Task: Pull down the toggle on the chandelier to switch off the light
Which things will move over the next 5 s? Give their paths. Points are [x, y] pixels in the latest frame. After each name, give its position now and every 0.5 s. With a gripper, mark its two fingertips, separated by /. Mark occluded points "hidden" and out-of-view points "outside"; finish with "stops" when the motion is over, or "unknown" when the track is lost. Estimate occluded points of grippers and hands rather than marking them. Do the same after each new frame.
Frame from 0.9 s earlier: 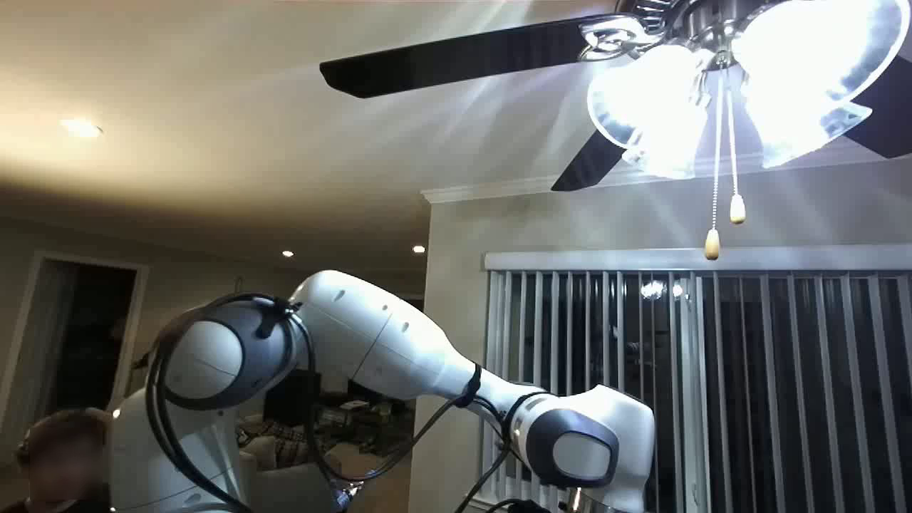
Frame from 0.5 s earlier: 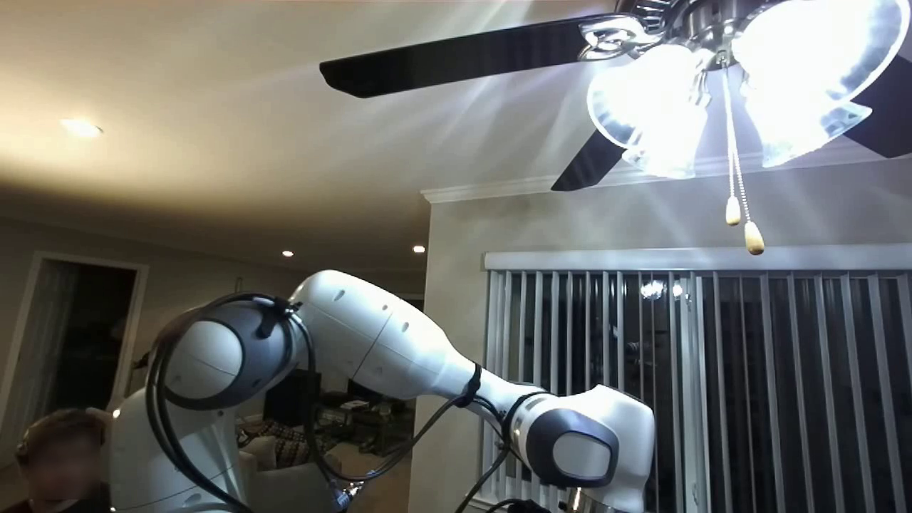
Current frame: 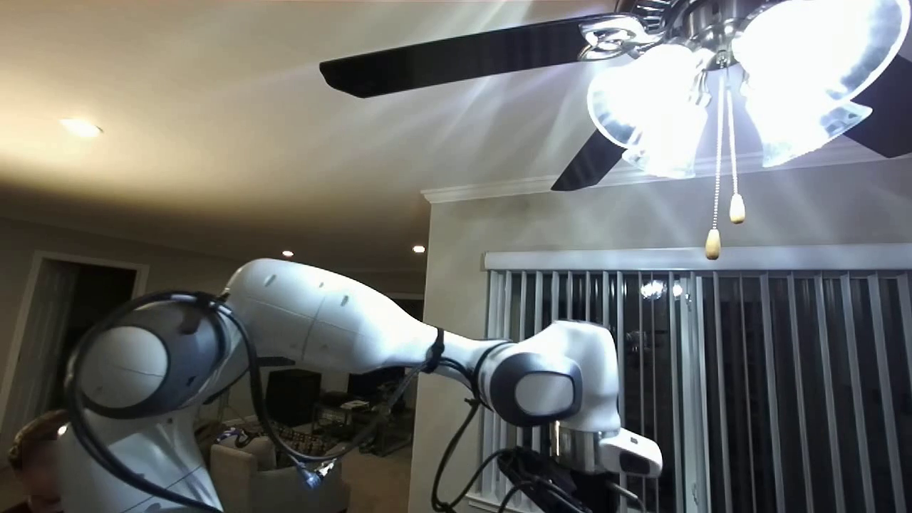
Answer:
wooden toggle on long pull chain: [712, 244] [751, 240] [718, 242] [725, 241] [739, 240] [752, 239] [750, 239] [748, 240] [741, 241] stops
black robot gripper: outside [597, 503]/[566, 486] [591, 476]/[558, 463] [614, 402]/[578, 399] [641, 322]/[602, 327] [670, 245]/[627, 260] [712, 229]/[665, 252] [753, 214]/[702, 243] [754, 217]/[717, 237] [755, 221]/[735, 230] [754, 227]/[744, 232]

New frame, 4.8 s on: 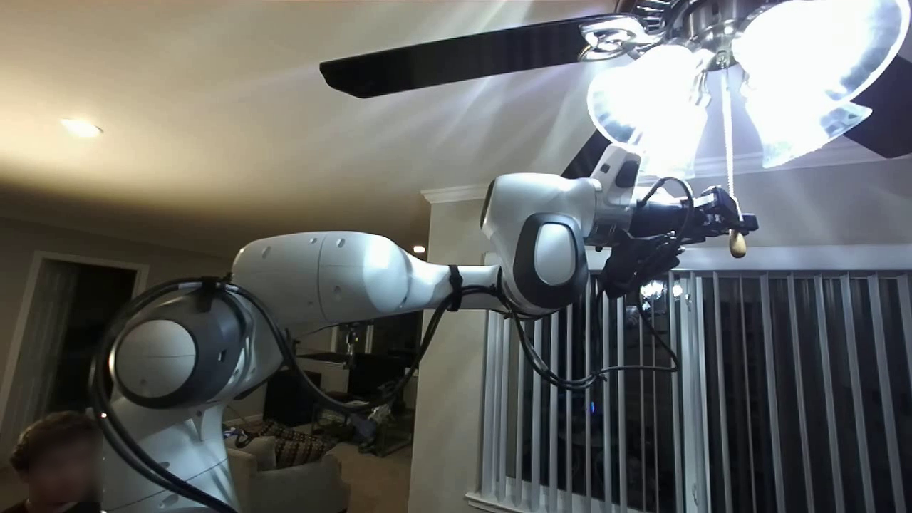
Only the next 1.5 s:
black robot gripper: [754, 222]/[744, 228] [755, 233]/[745, 237] [760, 232]/[748, 238] [782, 275]/[739, 287]

